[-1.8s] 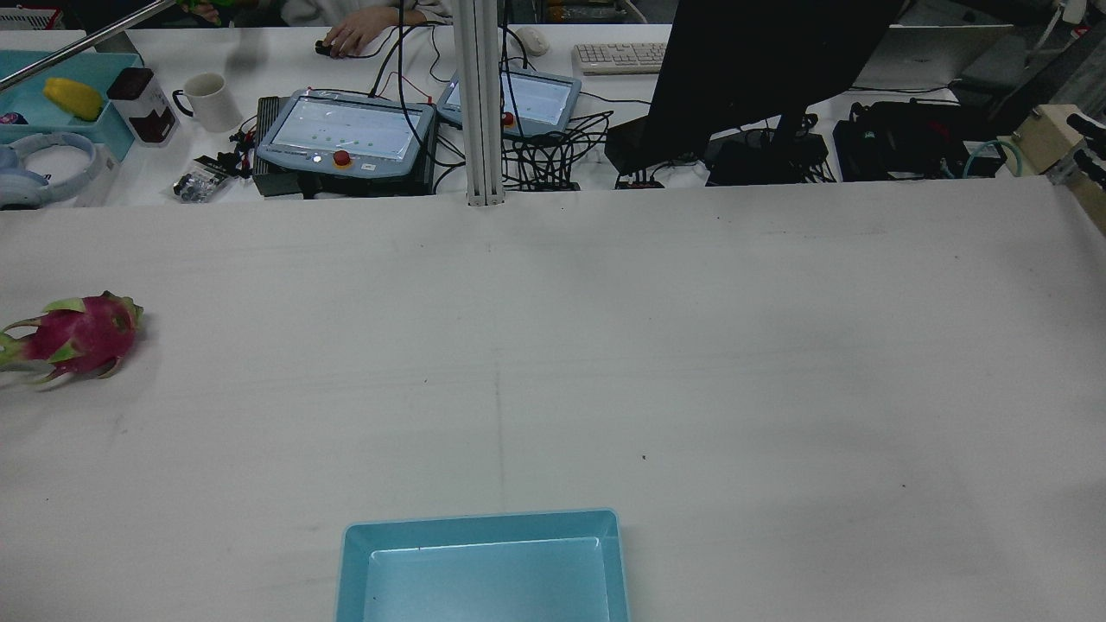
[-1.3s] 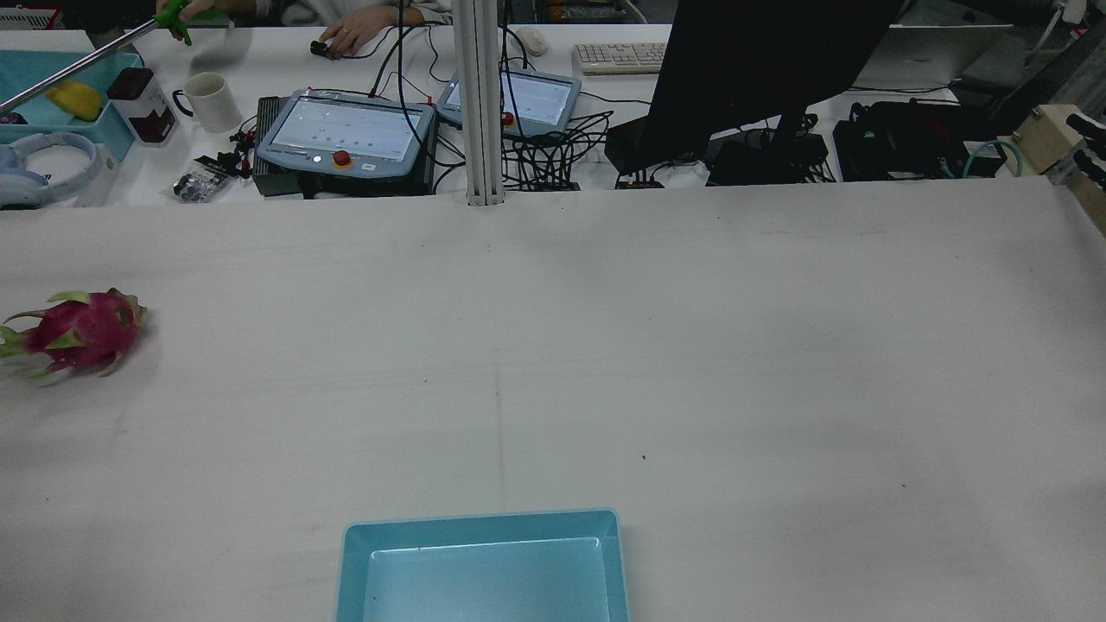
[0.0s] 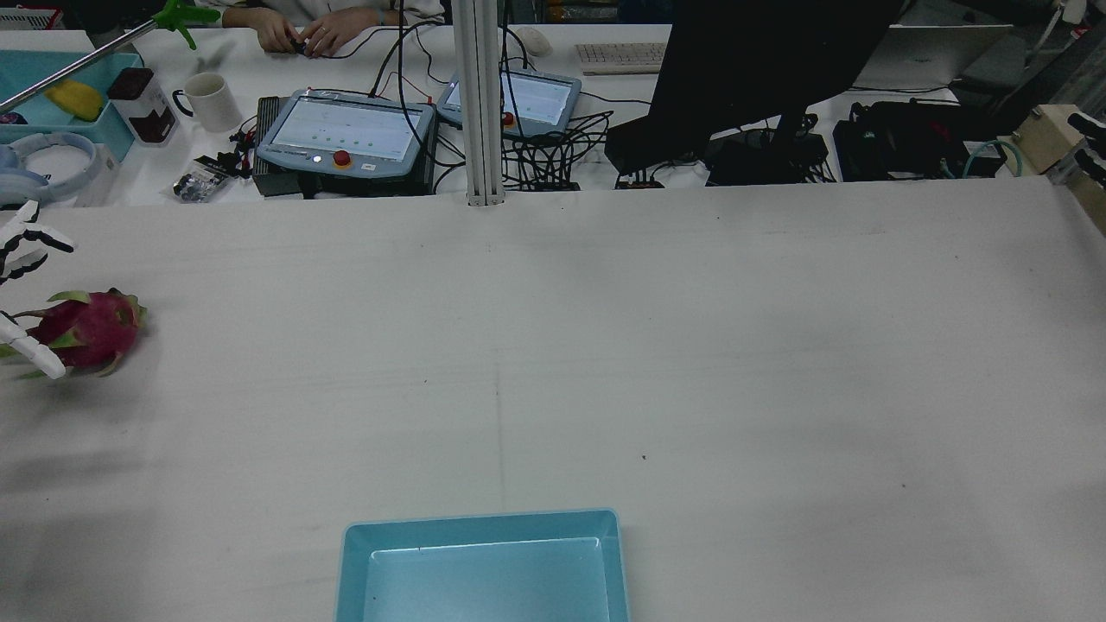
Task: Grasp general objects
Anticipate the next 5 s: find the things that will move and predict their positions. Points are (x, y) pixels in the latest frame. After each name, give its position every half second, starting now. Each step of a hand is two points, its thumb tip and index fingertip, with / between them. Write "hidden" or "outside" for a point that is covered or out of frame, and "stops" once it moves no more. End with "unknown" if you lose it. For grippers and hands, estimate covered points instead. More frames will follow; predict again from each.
five-fingered robot hand: (62, 373)/(47, 257) (52, 376)/(50, 260) (62, 377)/(69, 261) (60, 384)/(82, 263) (60, 393)/(89, 276) (65, 401)/(96, 290) (78, 393)/(108, 284) (77, 392)/(110, 286) (83, 388)/(116, 283) (89, 385)/(122, 281) (90, 386)/(125, 283)

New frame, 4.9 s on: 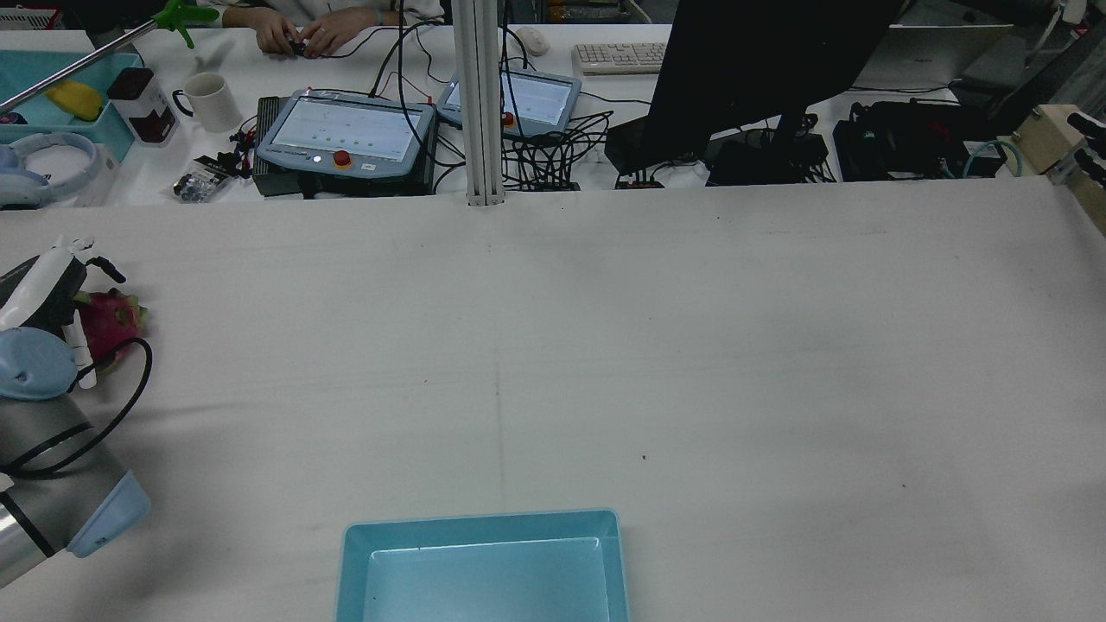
five-fingered robot hand: (90, 385)/(124, 282) (91, 390)/(129, 290) (91, 394)/(133, 299) (85, 391)/(123, 300) (74, 385)/(105, 295) (80, 386)/(101, 300) (89, 384)/(97, 307) (105, 382)/(92, 309) (91, 386)/(86, 305) (84, 387)/(82, 304) (82, 386)/(77, 300)

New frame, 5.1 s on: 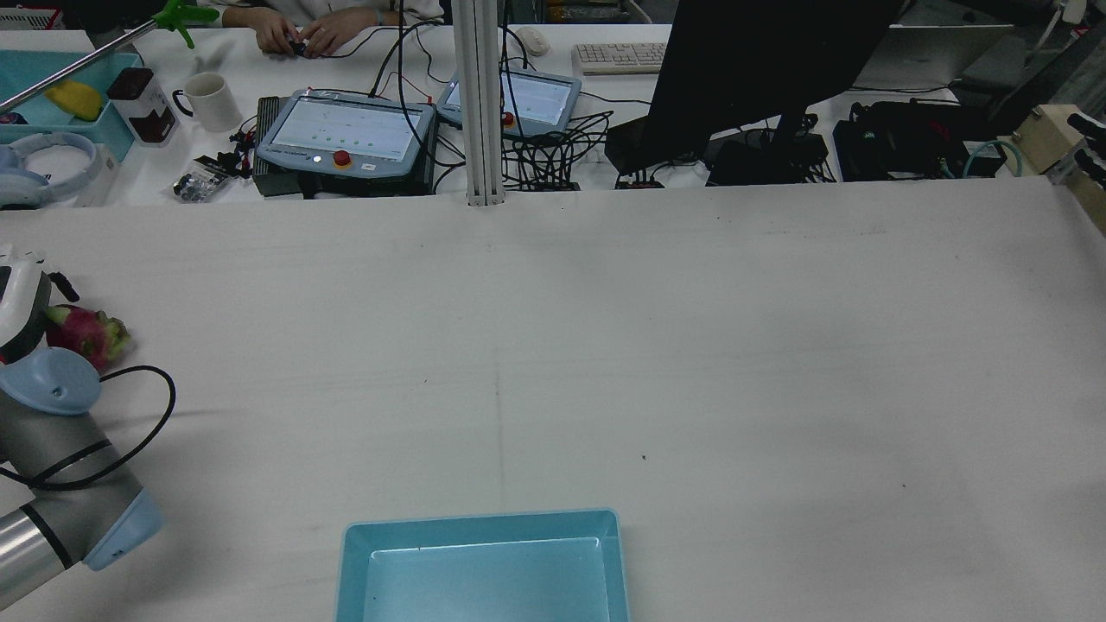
pink dragon fruit: (69, 339) (82, 342) (82, 342) (70, 324) (54, 297) (75, 259) (127, 213) (210, 208) (323, 272) (395, 355) (451, 467)
five-fingered robot hand: (81, 385)/(76, 299) (90, 385)/(91, 311) (88, 385)/(91, 314) (74, 370)/(77, 296) (56, 346)/(58, 268) (71, 316)/(85, 226) (112, 283)/(147, 174) (165, 284)/(250, 173) (251, 346)/(373, 244) (312, 423)/(449, 333) (372, 545)/(508, 439)

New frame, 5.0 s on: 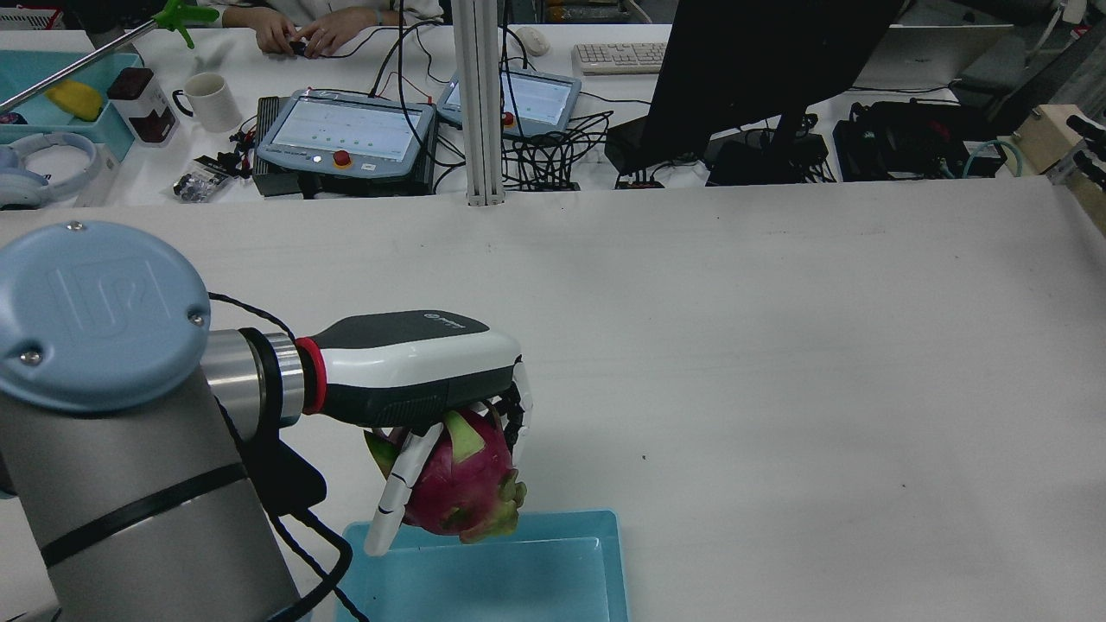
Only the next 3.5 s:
pink dragon fruit: (454, 473) (467, 511) (479, 549) (490, 573) (496, 577) (498, 577) (495, 587) (478, 612)
five-fingered robot hand: (375, 553)/(512, 446) (384, 580)/(524, 486) (394, 607)/(536, 526) (410, 620)/(544, 549) (425, 620)/(548, 548) (439, 620)/(550, 545) (473, 620)/(548, 544) (500, 620)/(540, 547)

